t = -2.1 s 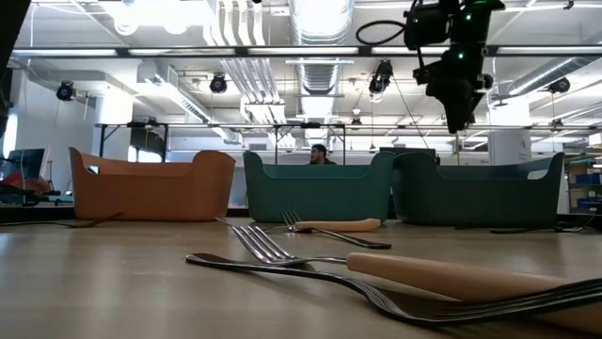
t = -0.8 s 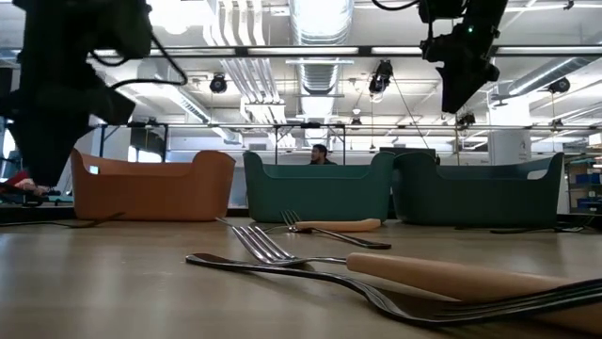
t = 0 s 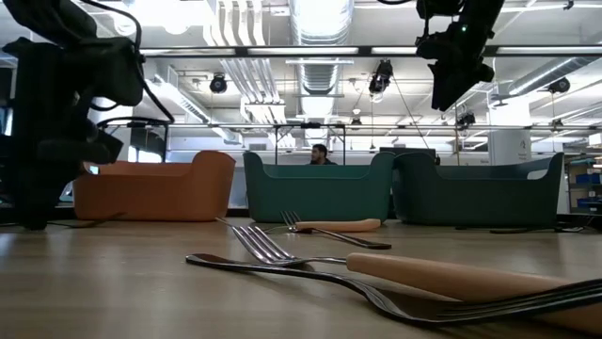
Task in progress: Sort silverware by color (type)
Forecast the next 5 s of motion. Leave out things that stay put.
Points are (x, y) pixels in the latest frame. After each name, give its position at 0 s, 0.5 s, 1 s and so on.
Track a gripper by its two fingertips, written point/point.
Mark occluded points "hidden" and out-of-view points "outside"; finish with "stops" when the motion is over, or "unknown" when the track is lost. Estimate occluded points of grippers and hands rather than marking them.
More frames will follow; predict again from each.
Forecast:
silver metal fork: (55, 222) (102, 188) (182, 113) (160, 143) hidden hidden hidden hidden hidden hidden hidden
robot's left gripper: (30, 234)/(36, 235) (90, 196)/(91, 196) (201, 109)/(201, 109) (171, 144)/(171, 144) (161, 163)/(162, 164) (193, 125)/(194, 124) (95, 54)/(94, 49) outside outside outside outside
robot's right gripper: (436, 109)/(442, 111) (434, 109)/(441, 111) (430, 107)/(436, 109) (430, 108)/(436, 109) (432, 108)/(438, 110) (443, 112)/(449, 113) (448, 123)/(453, 124) (458, 132)/(463, 133) (447, 89)/(453, 93) (447, 84)/(453, 89) (447, 84)/(453, 89)

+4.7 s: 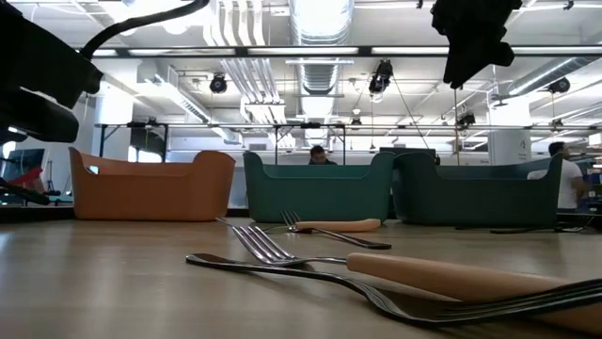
white-handled fork: hidden hidden hidden hidden hidden (87, 232) (87, 232) (87, 232) (89, 219) (126, 182) (287, 124)
robot's left gripper: outside outside outside outside outside (133, 170)/(133, 169) (145, 186)/(144, 186) (156, 206)/(141, 204) (124, 275)/(112, 278) (186, 177)/(185, 177) (323, 110)/(323, 110)
robot's right gripper: (447, 84)/(453, 89) (447, 84)/(453, 89) (447, 84)/(453, 89) (447, 84)/(453, 89) (447, 84)/(453, 89) (449, 83)/(453, 87) (452, 80)/(455, 84) (452, 80)/(455, 84) (452, 80)/(455, 84) (453, 79)/(456, 83) (446, 45)/(448, 49)

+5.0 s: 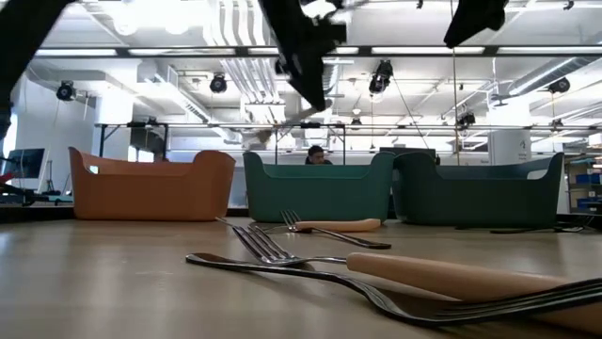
robot's left gripper: (323, 110)/(323, 110) (351, 146)/(351, 146) (340, 149)/(344, 150) (315, 92)/(316, 86) (244, 9)/outside outside outside outside outside outside outside
robot's right gripper: (446, 45)/(448, 49) (446, 40)/(449, 43) (446, 41)/(449, 43) (445, 43)/(448, 45) (455, 53)/(458, 55) (499, 50)/(502, 53) (515, 37)/(520, 41) (516, 45)/(520, 49) stops

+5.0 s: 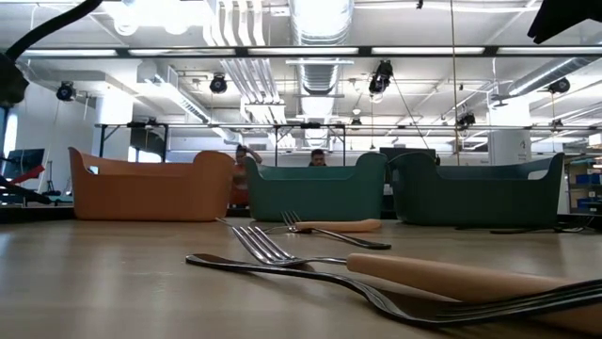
wooden-handled fork: hidden (33, 156) (248, 83) (285, 67) (322, 52) (352, 40) (354, 40) (356, 40) (358, 37) (358, 32) (388, 61)
robot's left gripper: outside (54, 161)/(51, 158) (268, 51)/(273, 47) (335, 32)/(341, 29) (352, 21)/(358, 18) (356, 17)/(361, 14) (359, 15)/(365, 12) (360, 15)/(365, 12) (359, 15)/(365, 12) (355, 18)/(370, 10) (350, 20)/(374, 8)
robot's right gripper: (515, 50)/(521, 54) (512, 49)/(519, 53) (456, 19)/(460, 29) (412, 3)/(414, 16) outside/(396, 9) outside outside/(371, 4) outside/(358, 8) (353, 0)/(353, 5) outside/(355, 2) (395, 60)/(396, 61)

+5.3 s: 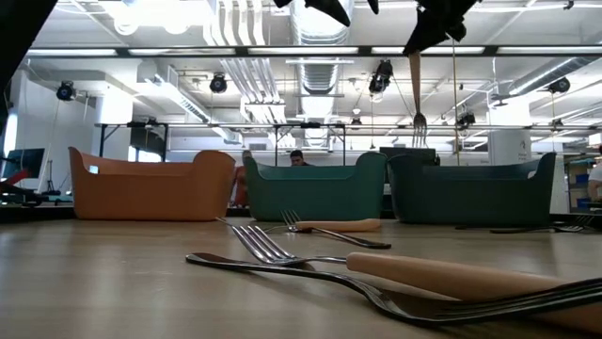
wooden-handled fork: (417, 92) (448, 113) (466, 142) hidden hidden hidden hidden hidden hidden hidden hidden
white-handled fork: hidden hidden hidden hidden hidden hidden hidden hidden (216, 120) (251, 133) (297, 150)
robot's left gripper: (349, 22)/(374, 10) (349, 23)/(373, 10) (341, 42)/(365, 30) (200, 61)/(210, 33) outside outside outside outside (83, 123)/(84, 121) (307, 96)/(308, 95) (302, 154)/(302, 154)
robot's right gripper: (405, 56)/(406, 56) (431, 87)/(432, 86) (439, 111)/(442, 106) (438, 74)/(440, 79) (445, 62)/(446, 70) (448, 58)/(451, 68) (452, 52)/(454, 63) (451, 52)/(454, 63) (445, 66)/(450, 73) (422, 78)/(425, 83) (423, 103)/(427, 101)

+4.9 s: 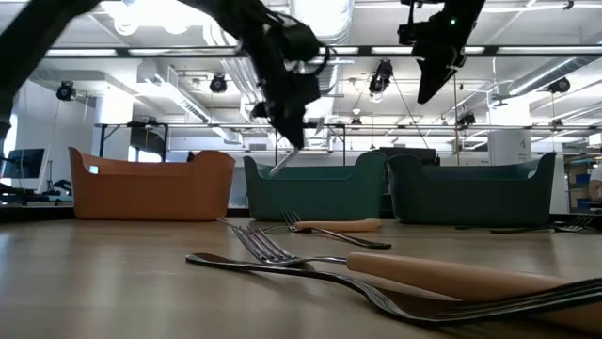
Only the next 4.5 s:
wooden-handled fork: (306, 226) (306, 226) (306, 226) (306, 226) (306, 226) (306, 226) (306, 226) (306, 226) (314, 226) (342, 190)
robot's left gripper: (302, 145)/(303, 145) (304, 156)/(305, 156) (306, 147)/(306, 145) (301, 161)/(299, 158) (320, 197)/(320, 195) (319, 205)/(321, 204) (326, 208)/(328, 207) (319, 230)/(322, 229) (323, 235)/(325, 235) (355, 195)/(357, 194)
robot's right gripper: (422, 104)/(425, 103) (425, 96)/(431, 95) (433, 97)/(440, 97) (447, 101)/(454, 100) (455, 103)/(461, 102) (456, 103)/(460, 102) (456, 103)/(459, 102) (456, 103)/(459, 102) (456, 103)/(459, 102) (458, 98)/(462, 98)

